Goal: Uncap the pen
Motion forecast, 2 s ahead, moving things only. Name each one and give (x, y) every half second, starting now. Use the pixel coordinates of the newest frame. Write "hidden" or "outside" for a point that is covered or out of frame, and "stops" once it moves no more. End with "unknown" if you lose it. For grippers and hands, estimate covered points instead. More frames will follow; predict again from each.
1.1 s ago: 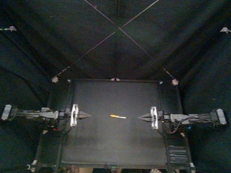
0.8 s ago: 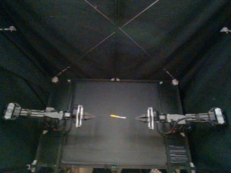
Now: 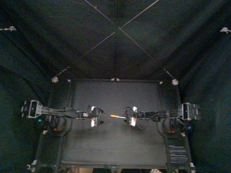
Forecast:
robot's left gripper: (103, 117) (105, 118) (106, 117) (109, 116) (112, 115)

